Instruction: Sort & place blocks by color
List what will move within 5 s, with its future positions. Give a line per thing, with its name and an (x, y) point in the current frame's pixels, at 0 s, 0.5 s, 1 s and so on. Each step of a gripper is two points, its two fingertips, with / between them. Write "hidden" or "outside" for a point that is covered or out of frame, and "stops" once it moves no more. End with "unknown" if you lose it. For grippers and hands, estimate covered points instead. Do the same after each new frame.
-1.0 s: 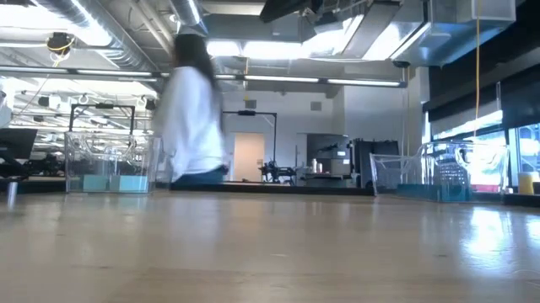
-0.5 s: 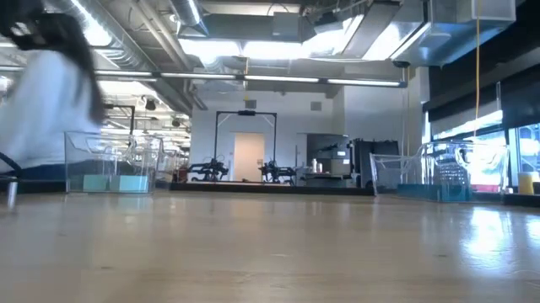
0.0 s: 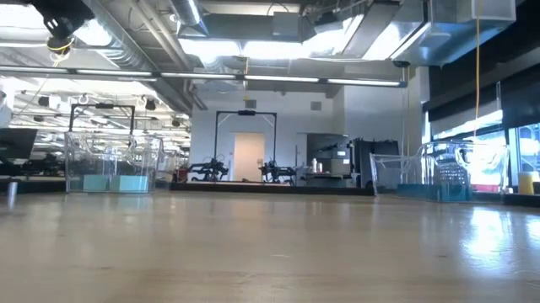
robot's left gripper: (91, 14)/(91, 14) outside outside outside outside (116, 42)/(116, 42) (120, 57)/(120, 57) stops
robot's right gripper: outside outside outside outside outside (447, 25)/(447, 25) (445, 63)/(444, 63) stops

